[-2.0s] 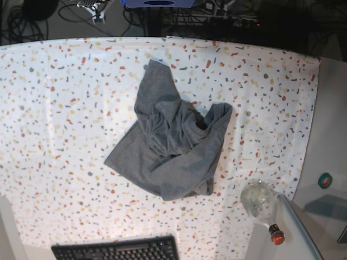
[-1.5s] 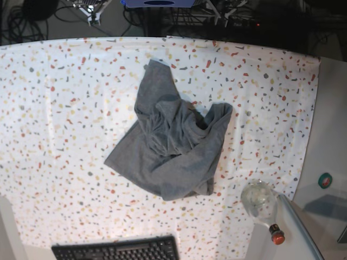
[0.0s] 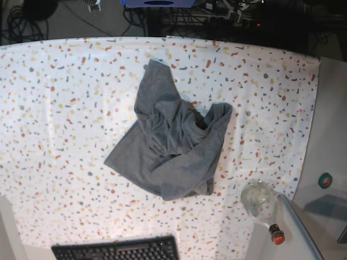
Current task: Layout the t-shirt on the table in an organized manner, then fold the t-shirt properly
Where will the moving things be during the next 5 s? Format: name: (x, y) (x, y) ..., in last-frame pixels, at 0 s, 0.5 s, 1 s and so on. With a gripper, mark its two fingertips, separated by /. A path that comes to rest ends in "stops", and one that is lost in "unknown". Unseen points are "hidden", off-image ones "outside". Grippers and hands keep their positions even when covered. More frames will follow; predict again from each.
grey t-shirt: (171, 144) (171, 144) (171, 144) (171, 144) (171, 144) (166, 146) (148, 159) (105, 192) (125, 155) (124, 133) (123, 127)
robot's left gripper: (229, 3)/(229, 3) (253, 11)/(253, 11) (279, 105)/(279, 105) (276, 118)/(248, 114) (233, 136)/(208, 129) (264, 129)/(263, 129) (214, 219)/(212, 219) outside (216, 117)/(216, 117) (228, 76)/(213, 73) (207, 153)/(207, 153)
robot's right gripper: outside (67, 5)/(66, 5) (84, 91)/(83, 91) (170, 98)/(155, 105) (171, 112)/(156, 118) (145, 112)/(143, 112) (73, 197)/(71, 197) outside (52, 112)/(50, 112) (54, 85)/(39, 83) (42, 102)/(32, 100)

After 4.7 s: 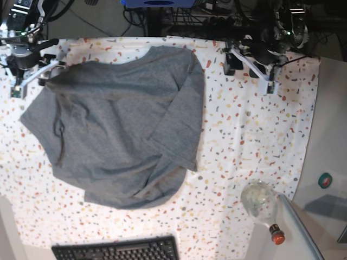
grey t-shirt: (123, 127) (123, 127) (123, 126) (104, 135) (97, 133) (97, 133) (97, 135) (97, 137) (107, 133) (114, 128) (114, 127)
robot's left gripper: (248, 74)/(227, 72) (173, 182)/(173, 182) (162, 169)/(162, 169) (160, 122)/(160, 122) (206, 152)/(206, 152) (283, 93)/(283, 93) (295, 88)/(295, 88) (295, 87)/(294, 87) (306, 105)/(306, 105) (274, 113)/(263, 113) (212, 134)/(204, 135)
robot's right gripper: (41, 87)/(26, 84) (89, 106)/(88, 106) (97, 95)/(97, 95) (53, 139)/(53, 139) (32, 165)/(32, 165) (129, 107)/(116, 113) (154, 106)/(141, 113) (146, 112)/(146, 113) (164, 121)/(164, 121) (180, 70)/(177, 73) (122, 110)/(105, 116)

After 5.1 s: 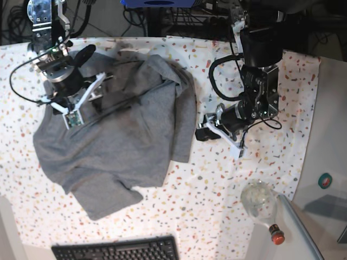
grey t-shirt: (114, 127) (114, 127) (132, 125) (134, 123) (142, 114) (150, 111) (150, 110) (113, 125) (114, 133) (116, 142) (122, 151)
robot's left gripper: (206, 136)/(198, 137) (184, 143)/(183, 143) (208, 136)/(207, 136) (211, 137)/(210, 137) (237, 136)/(236, 137) (254, 113)/(252, 114) (259, 110)/(259, 110) (230, 175)/(229, 175) outside (241, 126)/(240, 126) (241, 127)/(241, 128)
robot's right gripper: (101, 116)/(85, 121) (46, 111)/(33, 107) (56, 84)/(43, 78) (50, 91)/(49, 90) (34, 98)/(33, 98) (38, 99)/(37, 98) (38, 98)/(37, 98) (9, 145)/(8, 144) outside outside (15, 171)/(14, 171)

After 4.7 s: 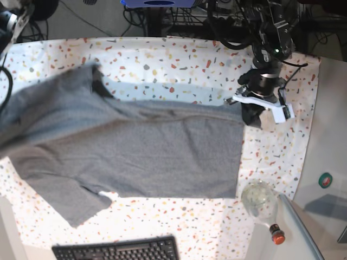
grey t-shirt: (115, 145) (127, 155) (127, 155) (127, 155) (126, 149) (126, 138) (132, 128) (136, 123) stops
robot's left gripper: (248, 122)/(248, 122) (236, 114)/(236, 114) (241, 112)/(241, 112) (244, 112)/(244, 112) (246, 112)/(246, 112) (247, 92)/(247, 93) (251, 60)/(250, 60) (251, 59)/(251, 59) (287, 53)/(277, 61) (275, 119)/(262, 119) (255, 121)/(243, 118)
robot's right gripper: outside (33, 167)/(24, 164) (31, 124)/(20, 119) (48, 119)/(37, 115) (39, 99)/(38, 99) (39, 86)/(38, 86) (38, 79)/(38, 79) stops

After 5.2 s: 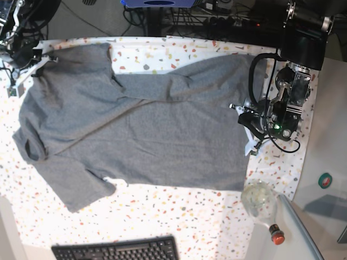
robot's left gripper: (256, 118)/(244, 113) (253, 108)/(241, 103) (247, 108)/(246, 108) (251, 111)/(250, 111) (261, 110)/(247, 106) (258, 105)/(253, 103) (274, 131)/(253, 121) (267, 119)/(252, 106) (257, 123)/(242, 112) (261, 118)/(245, 107) (249, 111)/(235, 98)

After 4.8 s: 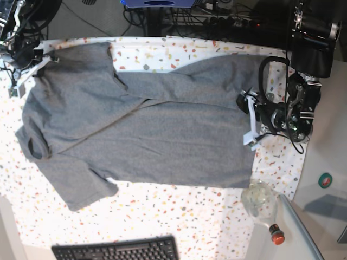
grey t-shirt: (139, 121) (139, 120) (140, 117) (142, 118) (143, 122) (145, 124) (147, 119) stops
robot's left gripper: (254, 112)/(240, 100) (246, 108)/(232, 94) (238, 100)/(237, 98) (251, 99)/(250, 98) (278, 121)/(277, 120) (272, 106)/(271, 106) (259, 76)/(248, 64) (282, 119)/(282, 119) (256, 95)/(256, 94) (249, 101)/(249, 101) (204, 157)/(203, 157)
robot's right gripper: (39, 77)/(39, 77) (39, 77)/(38, 77) (39, 77)/(39, 77) (40, 77)/(39, 77) (35, 86)/(34, 86) (32, 94)/(31, 94) (36, 90)/(35, 90) (36, 92)/(35, 92) (35, 94)/(35, 93) (40, 103)/(39, 103) (37, 103)/(36, 103)

